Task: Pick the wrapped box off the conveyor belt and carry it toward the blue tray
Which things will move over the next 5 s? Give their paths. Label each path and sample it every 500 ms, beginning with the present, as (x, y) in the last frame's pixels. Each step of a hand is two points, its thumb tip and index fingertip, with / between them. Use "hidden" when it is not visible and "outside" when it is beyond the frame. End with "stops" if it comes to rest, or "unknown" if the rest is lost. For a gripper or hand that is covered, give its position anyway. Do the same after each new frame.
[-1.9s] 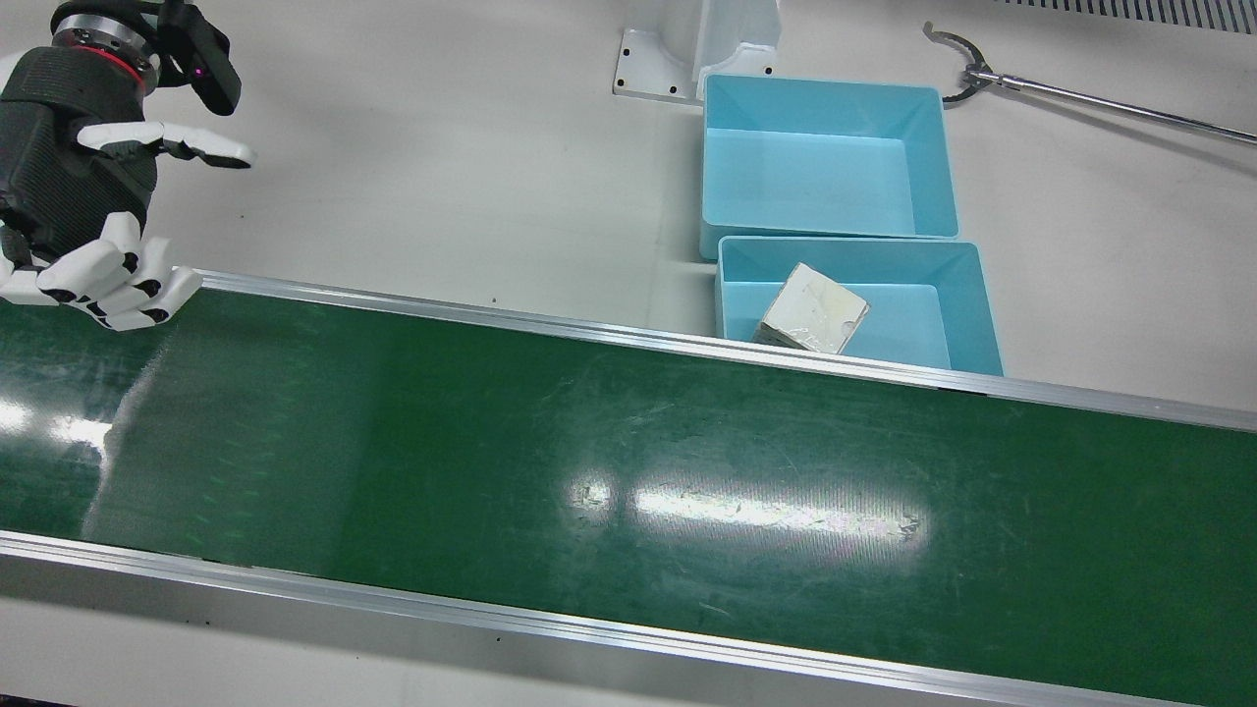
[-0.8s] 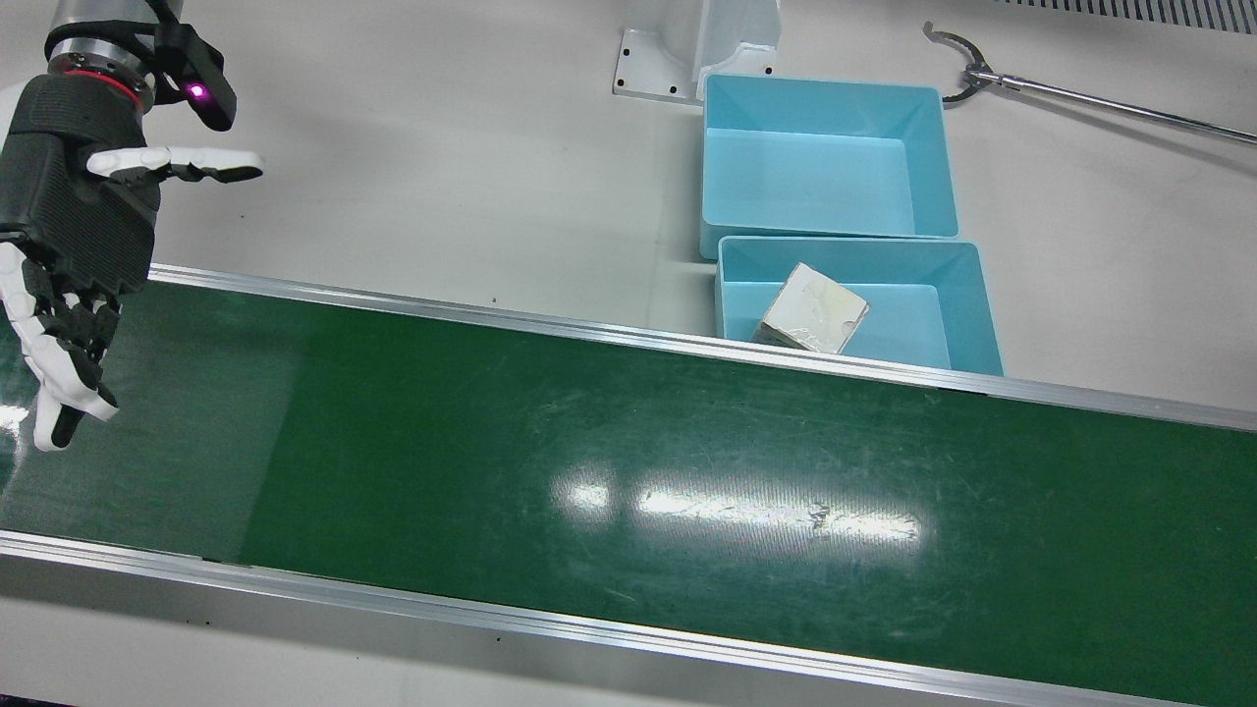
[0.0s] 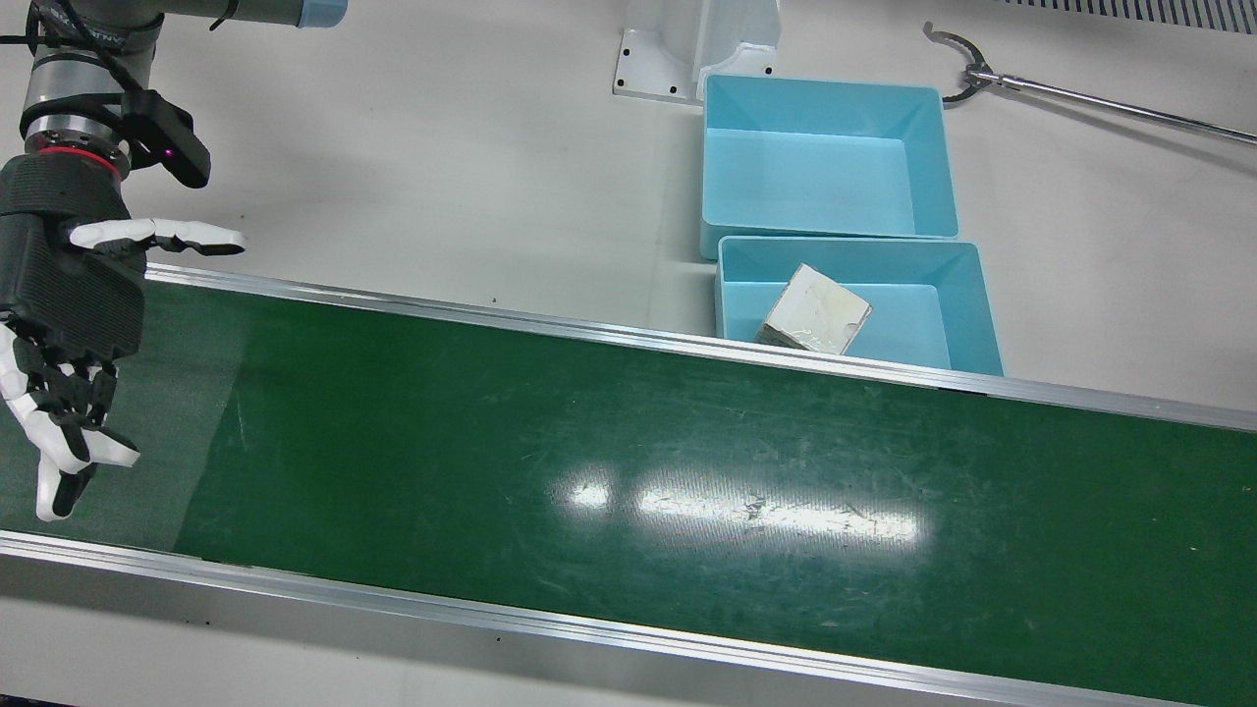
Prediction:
plastic-wrapped white box: hidden hidden hidden hidden (1253, 522) (1249, 521) (1244, 519) (1225, 515) (1193, 507) (1160, 500) (1125, 493)
five-fingered robot hand: (245, 243)/(138, 458) (292, 245)/(191, 516) (307, 250)/(201, 532) (320, 254)/(216, 530) (347, 255)/(258, 519) (353, 253)/(270, 516) (353, 249)/(272, 515) (359, 249)/(280, 513) (368, 253)/(292, 509) (378, 257)/(305, 505) (386, 258)/(315, 505)

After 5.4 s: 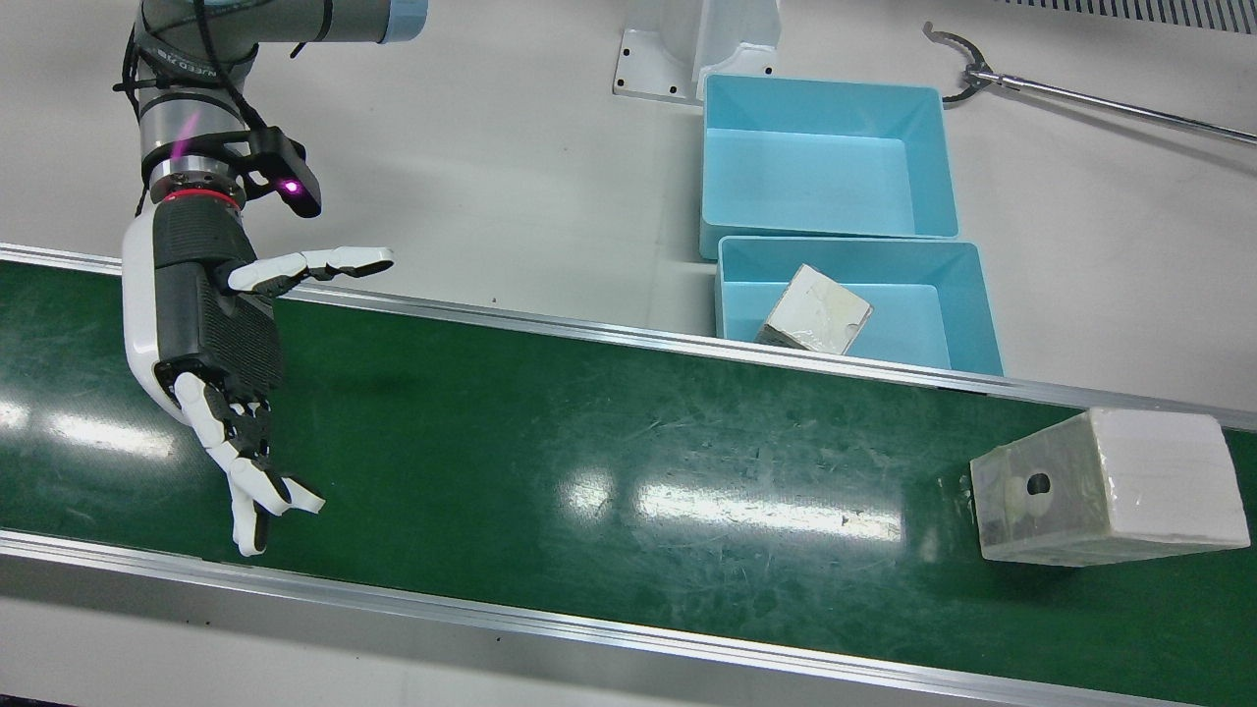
plastic-wrapped white box: (1098, 489) (1040, 481) (988, 473) (946, 467) (904, 462) (832, 452) (783, 445) (737, 438) (690, 431) (643, 425) (596, 419)
five-fingered robot hand: (391, 259)/(322, 505) (441, 269)/(381, 493) (474, 274)/(422, 489) (479, 270)/(431, 501) (485, 267)/(440, 512) (507, 267)/(469, 502) (513, 273)/(474, 502) (517, 278)/(476, 503) (522, 284)/(479, 505) stops

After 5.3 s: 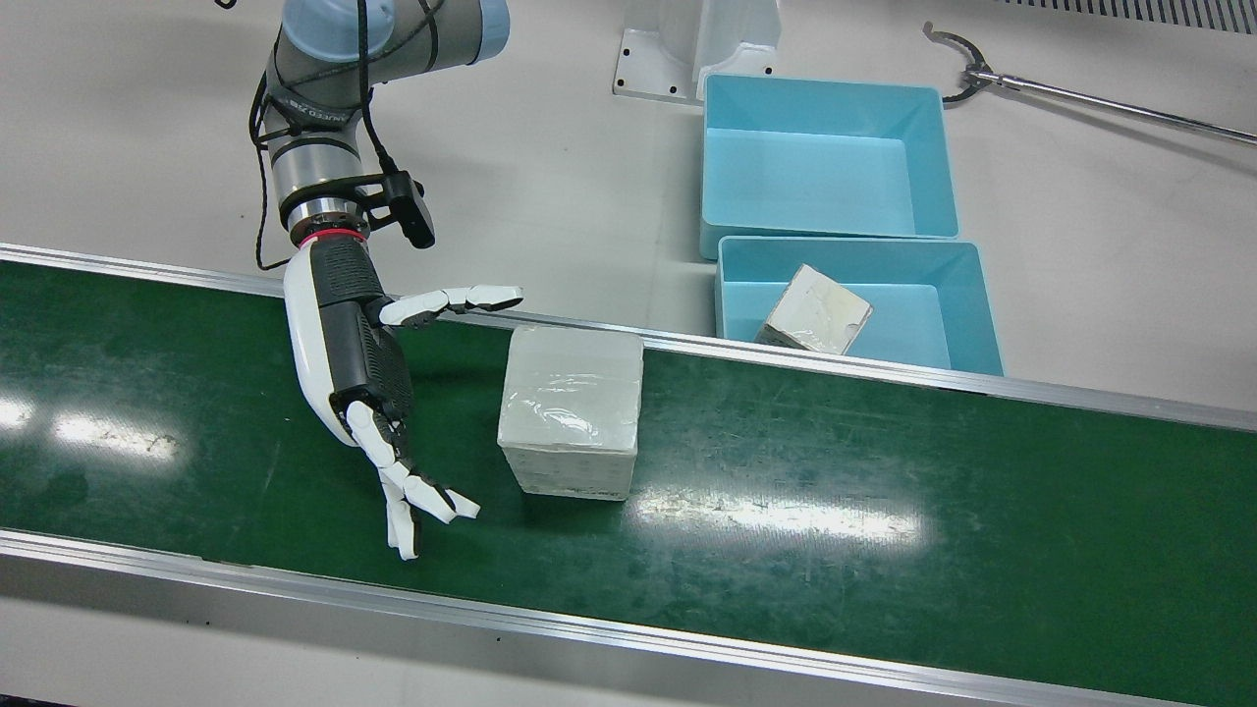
plastic-wrapped white box: (572, 416) (589, 358) (606, 300) (638, 241) (745, 177) (838, 124) (845, 139) (852, 154) (852, 165) (790, 142) (758, 130)
five-fingered robot hand: (522, 297)/(477, 513) (552, 253)/(535, 448) (581, 209)/(592, 384) (621, 164)/(656, 318) (720, 110)/(752, 245) (808, 64)/(838, 186) (831, 71)/(860, 207) (854, 78)/(882, 228) (872, 84)/(900, 247) (857, 84)/(883, 239) (848, 84)/(874, 236)

